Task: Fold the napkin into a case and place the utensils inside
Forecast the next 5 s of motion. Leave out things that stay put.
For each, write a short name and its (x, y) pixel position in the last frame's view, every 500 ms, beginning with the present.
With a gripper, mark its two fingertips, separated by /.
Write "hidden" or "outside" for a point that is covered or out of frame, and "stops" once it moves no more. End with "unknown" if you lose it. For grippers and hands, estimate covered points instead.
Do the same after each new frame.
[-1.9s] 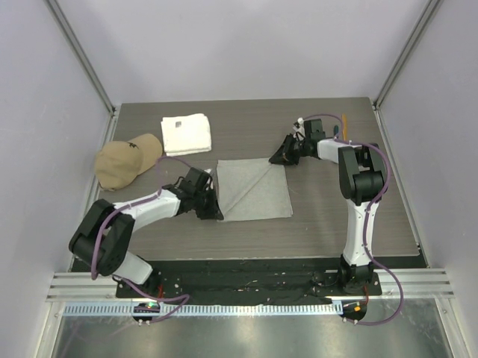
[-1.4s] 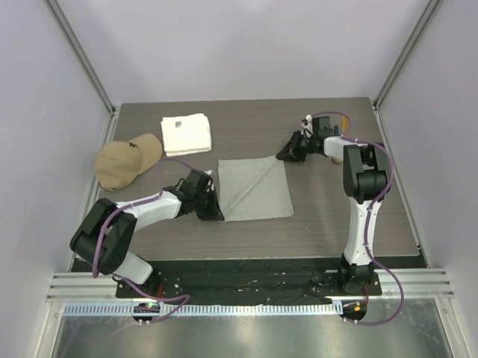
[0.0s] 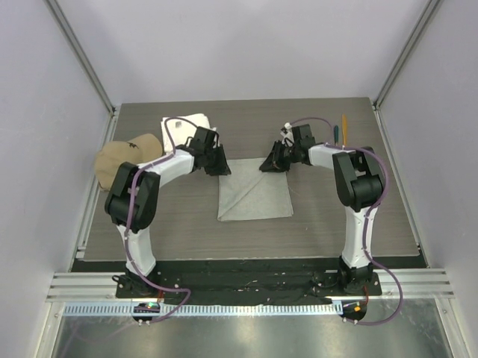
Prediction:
robot's left gripper: (228, 174)/(231, 173) (241, 195)/(242, 195) (241, 199)/(241, 199) (238, 203)/(238, 202) (233, 207)/(234, 207) (233, 213)/(233, 213) (229, 205)/(233, 204) (211, 183)/(226, 178) (214, 168)/(225, 165) (214, 170)/(224, 169) (216, 167)/(223, 166)
robot's right gripper: (260, 169)/(262, 170) (244, 186)/(245, 186) (256, 187)/(256, 187) (265, 177)/(265, 177) (255, 177)/(255, 177) (267, 166)/(267, 167) (269, 163)/(273, 165) (266, 163)/(279, 165) (266, 167)/(280, 171) (262, 170)/(275, 173) (255, 175)/(267, 178)

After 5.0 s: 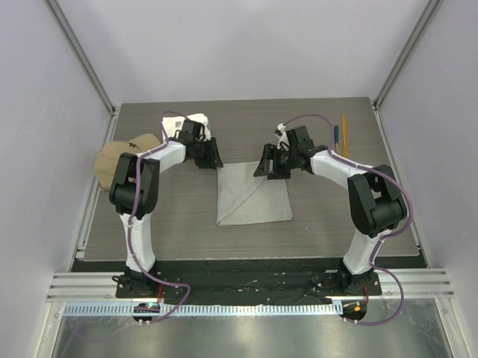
grey cloth napkin: (253, 192) (253, 192) (253, 192) (253, 192) (253, 192) (253, 192) (252, 192) (252, 192) (252, 192) (251, 193) (225, 205)
robot's left gripper: (216, 167)/(223, 166) (216, 167)/(225, 165) (217, 169)/(225, 167) (218, 169)/(223, 168) (219, 169)/(226, 168) (221, 169)/(221, 169) (218, 170)/(218, 170) (217, 171)/(217, 171) (216, 171)/(216, 171) (215, 172)/(215, 172) (190, 184)/(190, 184)
robot's right gripper: (255, 175)/(267, 178) (249, 179)/(262, 181) (247, 180)/(260, 181) (247, 180)/(260, 182) (243, 183)/(256, 184) (236, 191)/(252, 190) (212, 224)/(231, 212) (216, 226)/(229, 217) (219, 224)/(225, 220) (221, 222)/(221, 222) (208, 237)/(208, 237)

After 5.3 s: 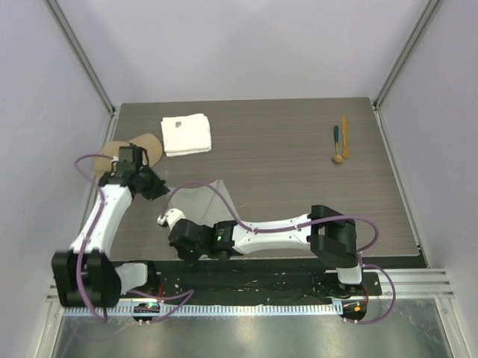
grey cloth napkin: (205, 217) (204, 210) (209, 202) (218, 195) (224, 189) stops
robot's left gripper: (167, 190)/(167, 190) (158, 169)/(159, 169) (237, 166)/(237, 166) (250, 160)/(259, 156) (245, 146)/(261, 141) (257, 188)/(268, 189) (255, 167)/(262, 166) (250, 167)/(258, 167) (253, 167)/(253, 167) (257, 167)/(257, 167) (257, 168)/(259, 168)
robot's right gripper: (181, 256)/(181, 256) (166, 236)/(166, 236) (242, 219)/(242, 219) (255, 217)/(261, 218) (269, 203)/(283, 204) (264, 164)/(264, 164) (256, 161)/(256, 161) stops

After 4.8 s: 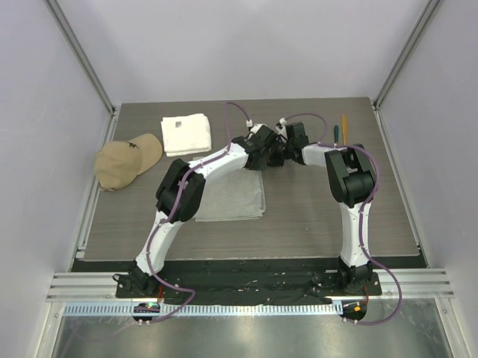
grey cloth napkin: (226, 188) (226, 188) (226, 188) (226, 188) (226, 188) (226, 188) (229, 189) (239, 197) (249, 202) stops
robot's left gripper: (259, 168)/(259, 168) (253, 168)/(263, 168) (255, 155)/(267, 155) (257, 156)/(262, 156) (257, 163)/(260, 163) (257, 162)/(259, 162) (254, 159)/(260, 158) (233, 154)/(238, 154) (223, 168)/(223, 168) (220, 172)/(220, 172) (219, 170)/(220, 169)
robot's right gripper: (256, 164)/(256, 164) (260, 163)/(261, 164) (272, 166)/(279, 169) (261, 199)/(268, 201) (255, 206)/(262, 208) (258, 211)/(262, 211) (266, 209)/(266, 209) (273, 223)/(273, 223) (275, 193)/(287, 196) (266, 175)/(266, 175) (272, 170)/(272, 170)

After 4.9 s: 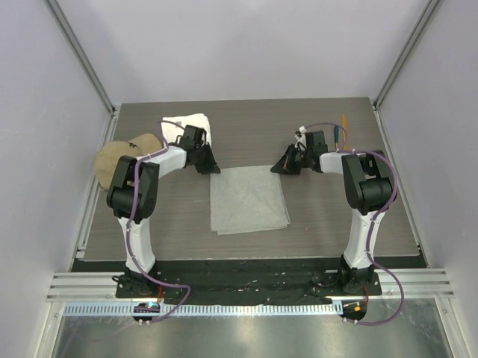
grey cloth napkin: (248, 200) (248, 199) (244, 199) (234, 200) (232, 198) (232, 198) (232, 198) (232, 198) (232, 197) (244, 192) (248, 189)
robot's left gripper: (219, 171)/(219, 171) (216, 167)/(218, 166) (213, 169)/(215, 168) (221, 159)/(222, 158) (232, 149)/(238, 147) (229, 155)/(234, 154) (241, 199)/(244, 199) (241, 208)/(243, 208) (241, 209)/(244, 209) (242, 204)/(245, 204) (229, 192)/(232, 192)
robot's right gripper: (272, 170)/(272, 170) (273, 169)/(273, 169) (272, 168)/(272, 168) (275, 192)/(275, 192) (266, 211)/(266, 211) (270, 187)/(270, 187) (271, 196)/(271, 196) (270, 197)/(270, 197) (271, 199)/(271, 199) (269, 212)/(269, 212) (267, 205)/(267, 205)

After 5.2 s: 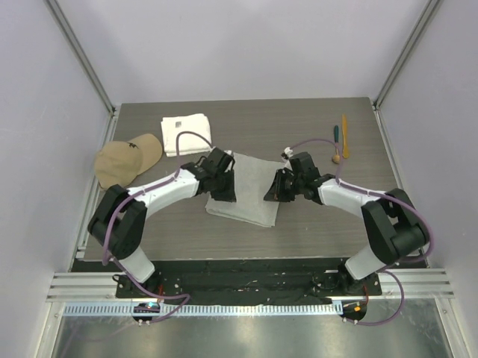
grey cloth napkin: (248, 189) (248, 189) (248, 189) (248, 190) (248, 192) (251, 201) stops
robot's left gripper: (233, 200)/(235, 200) (228, 213)/(231, 213) (232, 202)/(234, 202) (221, 211)/(223, 211) (215, 203)/(217, 202) (213, 182)/(215, 182) (212, 184)/(214, 183) (220, 189)/(222, 188) (216, 191)/(220, 189) (204, 188)/(212, 184) (204, 190)/(214, 186)
robot's right gripper: (265, 199)/(265, 199) (269, 210)/(269, 210) (269, 209)/(269, 209) (270, 209)/(270, 209) (261, 217)/(262, 217) (242, 226)/(243, 226) (259, 204)/(260, 205) (256, 227)/(257, 227) (254, 226)/(255, 226) (256, 222)/(257, 222) (257, 222)/(258, 222)

